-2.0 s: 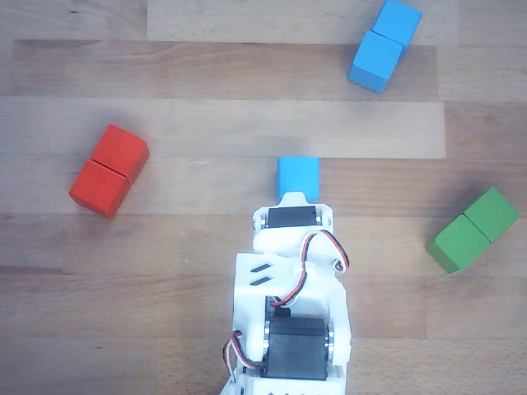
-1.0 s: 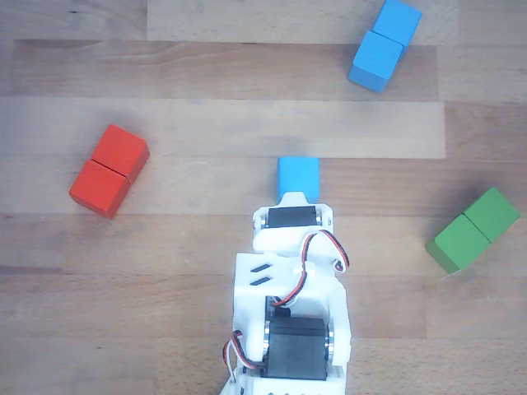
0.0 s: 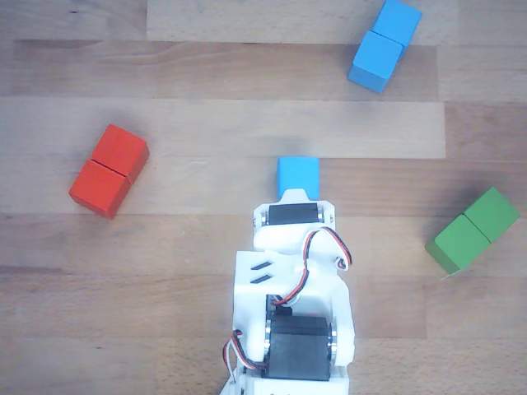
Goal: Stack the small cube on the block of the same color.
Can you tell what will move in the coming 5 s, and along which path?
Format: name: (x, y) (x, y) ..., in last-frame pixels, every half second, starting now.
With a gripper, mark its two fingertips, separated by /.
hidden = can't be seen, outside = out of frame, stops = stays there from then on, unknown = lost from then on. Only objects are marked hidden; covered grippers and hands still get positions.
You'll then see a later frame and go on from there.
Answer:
white robot gripper: (295, 199)/(295, 213) (300, 156)/(301, 175) (301, 156)/(302, 181) (300, 150)/(302, 194) (299, 149)/(302, 197) (298, 148)/(301, 200) (297, 153)/(300, 207) (297, 153)/(299, 204) (300, 158)/(301, 202) (303, 158)/(304, 200) (305, 156)/(306, 197)

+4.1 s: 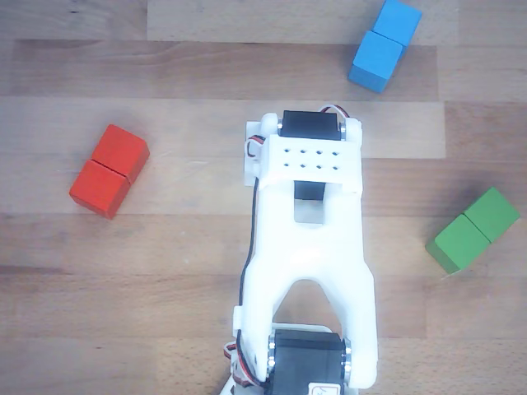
white robot gripper: (301, 160)/(302, 202) (304, 157)/(305, 199) (306, 155)/(307, 196) (315, 105)/(316, 148) (344, 44)/(342, 88) (377, 20)/(371, 64) (392, 23)/(386, 66) (395, 21)/(388, 67) (396, 11)/(388, 67) (462, 27)/(443, 84) (421, 61)/(408, 116)

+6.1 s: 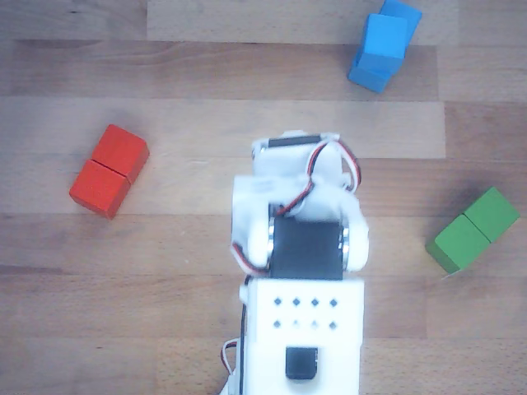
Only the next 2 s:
white robot gripper: (294, 138)/(298, 189) (284, 177)/(287, 220) (284, 183)/(286, 224) (285, 193)/(286, 224) (285, 206)/(286, 224)

